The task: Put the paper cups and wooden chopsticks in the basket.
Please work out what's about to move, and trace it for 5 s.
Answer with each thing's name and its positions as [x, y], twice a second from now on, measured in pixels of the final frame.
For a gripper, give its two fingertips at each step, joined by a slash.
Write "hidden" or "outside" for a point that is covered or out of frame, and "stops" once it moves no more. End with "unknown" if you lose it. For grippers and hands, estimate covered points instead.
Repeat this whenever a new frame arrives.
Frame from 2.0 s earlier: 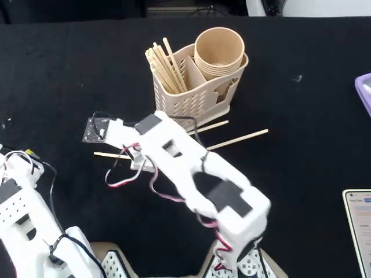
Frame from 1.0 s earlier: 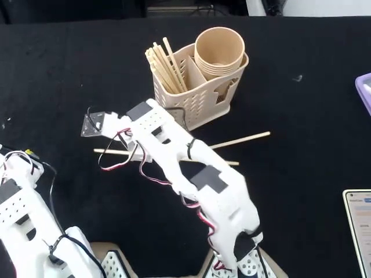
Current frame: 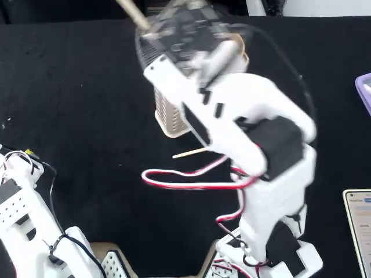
wooden chopstick: [152, 33] [178, 9] [179, 34] [185, 45] [191, 57] stops
wooden chopstick: hidden [178, 49] [180, 69] [187, 81] [194, 93] stops
wooden chopstick: [221, 145] [221, 145] [221, 145] [221, 145] [221, 145] [221, 145] [221, 145] [219, 142] [219, 155] [201, 123] [187, 60]
right gripper: [148, 35]/[153, 30] [174, 1]/[181, 0] [172, 14]/[183, 13] [194, 77]/[206, 71] [217, 140]/[228, 128] [247, 154]/[256, 134] [250, 148]/[257, 130] [250, 148]/[252, 143] [249, 164]/[251, 160] [227, 137]/[232, 133] [199, 74]/[206, 71]

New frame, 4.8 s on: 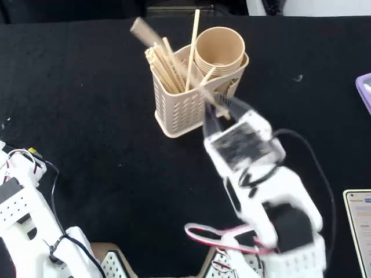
wooden chopstick: [185, 74] [189, 41] [182, 58] [174, 76] [173, 80] stops
left gripper: [9, 168]/[15, 164] [9, 168]/[15, 164] [11, 168]/[17, 164] [13, 168]/[19, 164] [40, 164]/[46, 162] [72, 174]/[78, 174] [88, 182]/[93, 182] stops
right gripper: [208, 98]/[214, 94] [185, 38]/[192, 37] [207, 44]/[215, 42] [229, 50]/[238, 46] [260, 107]/[267, 107] [249, 155]/[254, 156] [246, 182]/[252, 183] [247, 187]/[253, 188] [247, 187]/[253, 188] [241, 187]/[247, 187] [237, 188]/[243, 188]

